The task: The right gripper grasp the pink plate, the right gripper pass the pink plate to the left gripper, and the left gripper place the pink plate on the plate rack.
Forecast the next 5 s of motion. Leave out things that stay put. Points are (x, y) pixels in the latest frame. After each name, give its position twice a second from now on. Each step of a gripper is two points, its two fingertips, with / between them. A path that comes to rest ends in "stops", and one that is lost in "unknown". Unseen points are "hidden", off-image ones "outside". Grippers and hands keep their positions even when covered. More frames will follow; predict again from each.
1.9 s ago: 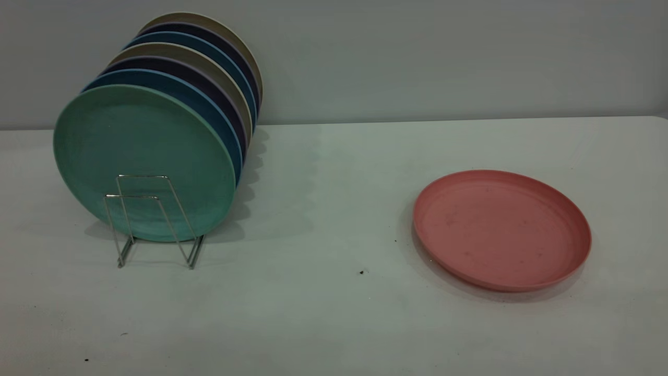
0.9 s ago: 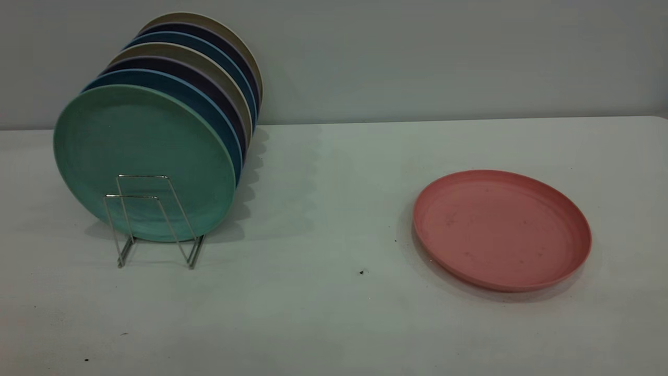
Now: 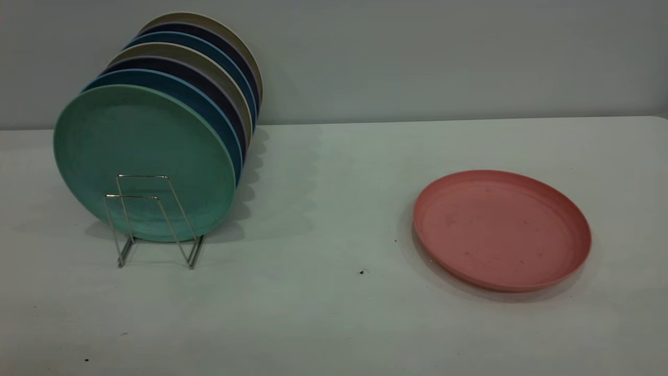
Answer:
pink plate: (502, 230) (502, 230) (502, 230) (502, 230) (502, 230) (499, 230) (490, 225) (461, 190) (448, 175) (436, 159) (435, 151)
left gripper: outside outside outside (312, 132)/(272, 131) (380, 174)/(340, 175) (381, 171)/(342, 172) (382, 167)/(342, 168) (382, 162)/(343, 163) (384, 147)/(349, 149) (385, 131)/(355, 134) (377, 127)/(352, 125)
right gripper: outside outside outside (599, 175)/(644, 193) (593, 213)/(628, 232) (577, 231)/(600, 242) (561, 237)/(576, 242) (531, 208)/(544, 214) (517, 196)/(530, 202) (503, 183)/(516, 190) (497, 158)/(517, 171)

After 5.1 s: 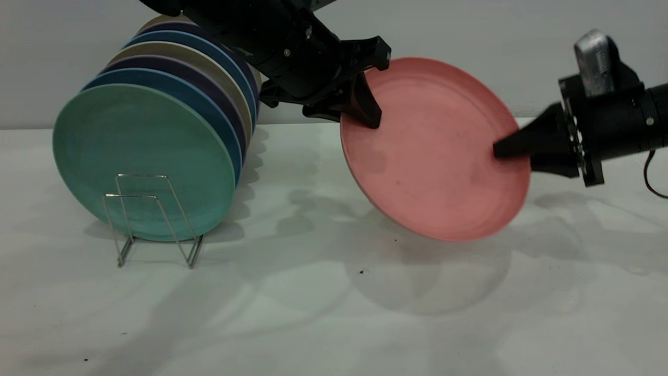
pink plate: (435, 149) (364, 124) (171, 56) (93, 62) (84, 87) (87, 105) (90, 114) (90, 107) (90, 101) (99, 127) (109, 146)
left gripper: (375, 126)/(351, 122) (320, 82)/(306, 76) outside outside outside outside (92, 50)/(87, 38) (91, 44)/(86, 31) (91, 41)/(87, 27) (101, 68)/(99, 46) (104, 76)/(111, 45)
right gripper: (496, 151)/(518, 166) (569, 45)/(580, 53) outside outside outside outside outside outside outside outside outside

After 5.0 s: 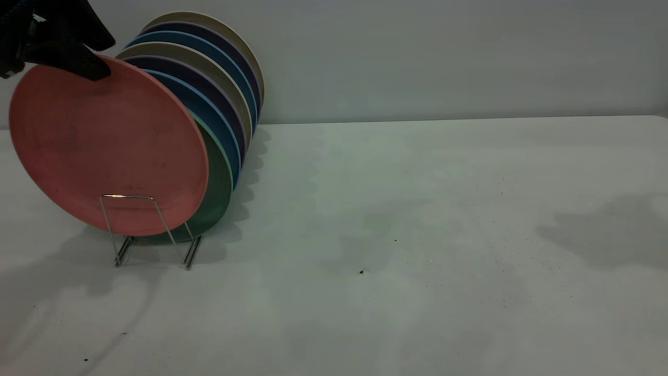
pink plate: (109, 145) (116, 158) (123, 171) (130, 183) stops

